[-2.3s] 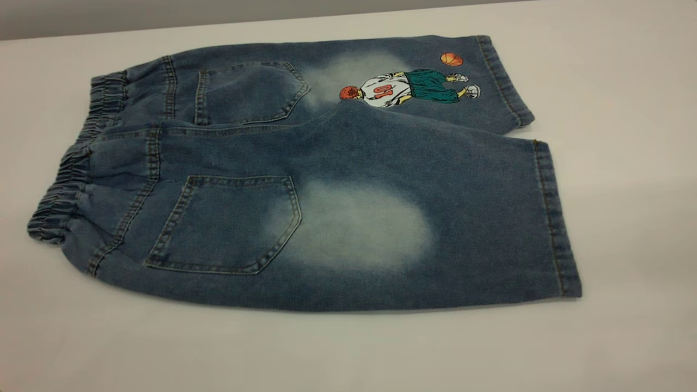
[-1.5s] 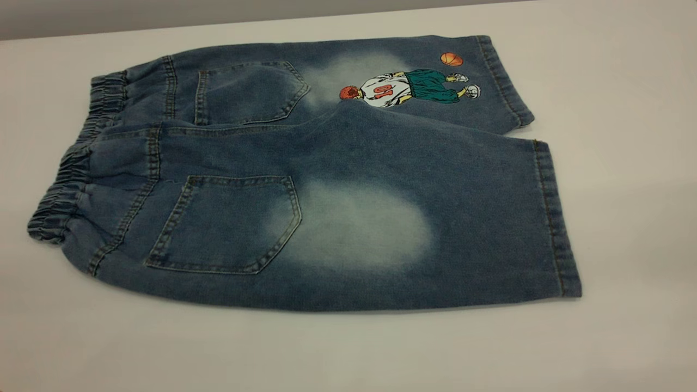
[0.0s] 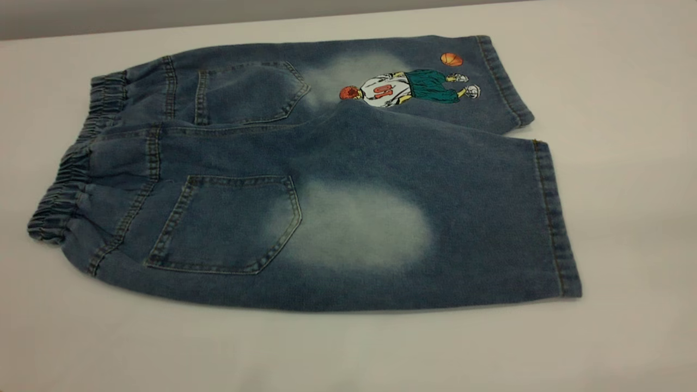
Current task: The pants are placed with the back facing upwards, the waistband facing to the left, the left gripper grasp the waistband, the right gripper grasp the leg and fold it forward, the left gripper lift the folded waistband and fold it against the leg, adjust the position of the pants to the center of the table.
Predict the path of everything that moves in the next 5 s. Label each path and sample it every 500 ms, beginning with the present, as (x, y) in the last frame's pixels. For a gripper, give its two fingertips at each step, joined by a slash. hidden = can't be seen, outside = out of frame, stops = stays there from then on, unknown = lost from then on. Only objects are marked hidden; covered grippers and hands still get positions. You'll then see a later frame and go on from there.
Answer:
robot's right gripper: outside outside outside (538, 125)/(562, 165) (522, 203)/(550, 233) (521, 281)/(551, 309) (516, 288)/(545, 316) (539, 273)/(565, 303) (517, 228)/(536, 260) (536, 261)/(561, 287) (518, 226)/(538, 256)

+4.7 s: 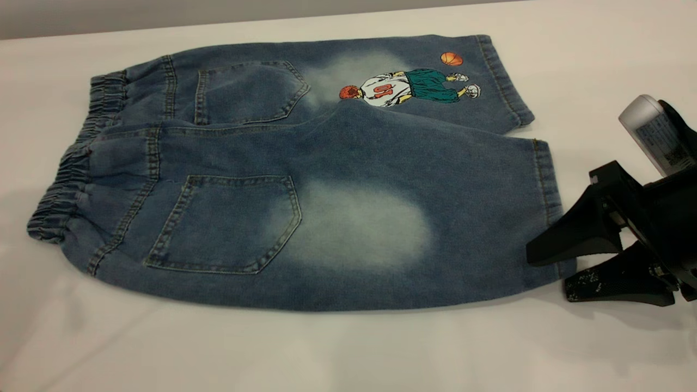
robot's left gripper: outside outside outside outside outside outside outside outside outside/(28, 115) outside/(35, 196) outside/(51, 206)
robot's right gripper: (540, 266)/(566, 291) (510, 205)/(526, 237) (514, 216)/(532, 246) (524, 228)/(536, 243) (528, 231)/(528, 232) (521, 224)/(544, 252) (529, 239)/(531, 241) (542, 247)/(543, 248) stops

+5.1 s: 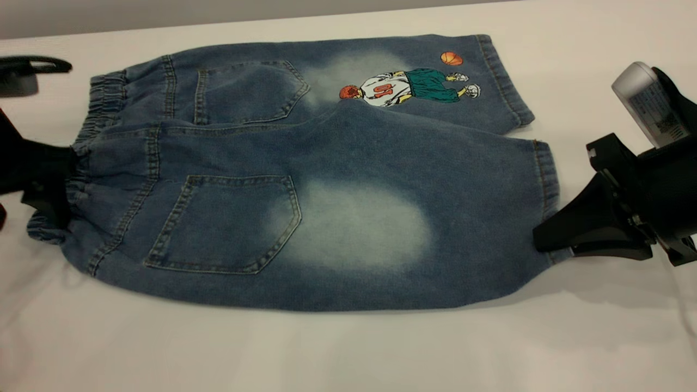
blue denim shorts: (311, 173) (313, 172) (307, 169) (301, 156) (301, 121) (306, 86) (312, 77) (317, 82) (322, 87) (317, 92) (316, 94)
robot's left gripper: (7, 217)/(59, 214) (31, 221)/(77, 216) (52, 221)/(62, 220) (29, 172)/(40, 170) (64, 73)/(75, 71) (76, 29)/(86, 27) (103, 4)/(112, 3) (128, 3)/(136, 2) (131, 35)/(140, 34) (118, 32)/(147, 29) (68, 1)/(114, 1)
robot's right gripper: (540, 244)/(541, 245) (540, 244)/(541, 245) (537, 240)/(538, 241) (537, 186)/(537, 187) (526, 100)/(527, 101) (527, 16)/(528, 17) outside (516, 8)/(517, 9) (527, 37)/(528, 37) (509, 21)/(530, 35) outside

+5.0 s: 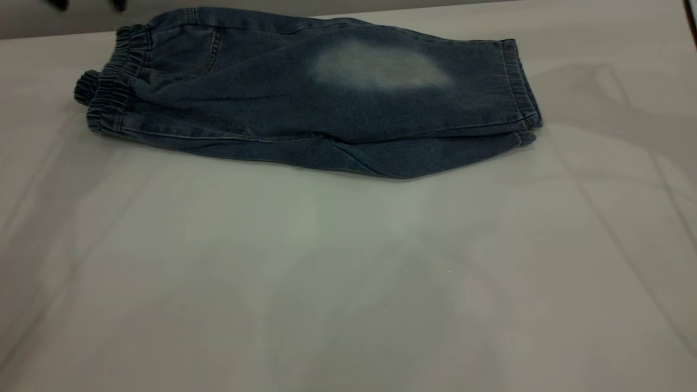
blue denim shorts: (316, 94) (316, 94) (317, 94) (320, 93) (324, 93) (328, 92) (332, 91) (340, 87) (359, 77) (369, 74) (379, 75)
robot's left gripper: outside (38, 30)/(84, 34) (89, 89)/(128, 91) (115, 84)/(149, 82) (130, 85)/(134, 84) (132, 85)/(135, 85) (132, 79)/(135, 79) outside outside outside outside
robot's right gripper: outside outside outside outside/(438, 7) (400, 28)/(430, 25) (369, 60)/(396, 57) (396, 99)/(423, 86) (387, 111)/(414, 100) (374, 75)/(402, 65) (448, 67)/(477, 60) (447, 88)/(475, 82)

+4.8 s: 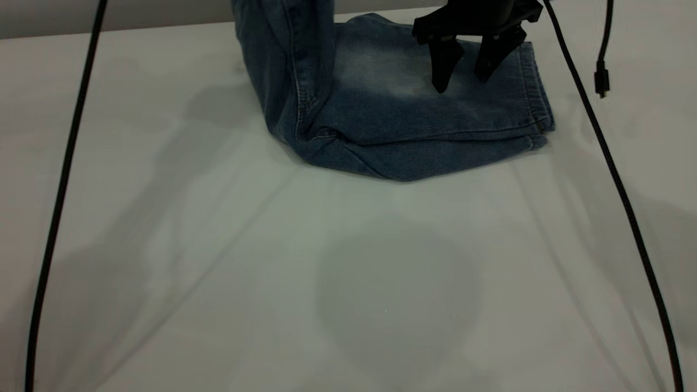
blue denim shorts: (372, 74) (388, 76) (394, 76) (410, 81) (436, 89) (454, 95) (455, 99) (455, 100) (455, 100) (449, 109) (433, 135)
robot's left gripper: outside outside outside outside outside outside outside outside (433, 13)/(468, 27) (438, 77)/(470, 91) (407, 116)/(435, 129)
robot's right gripper: (447, 87)/(476, 81) (444, 91)/(473, 84) (472, 49)/(501, 39) outside outside outside outside outside outside outside outside

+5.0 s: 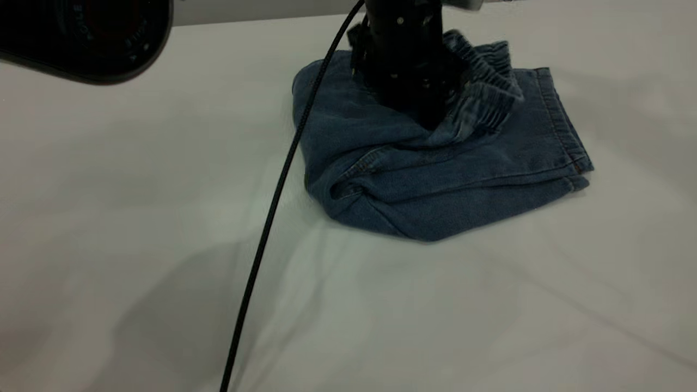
robot's left gripper: (409, 111)/(437, 124) outside outside outside outside outside outside outside outside outside outside

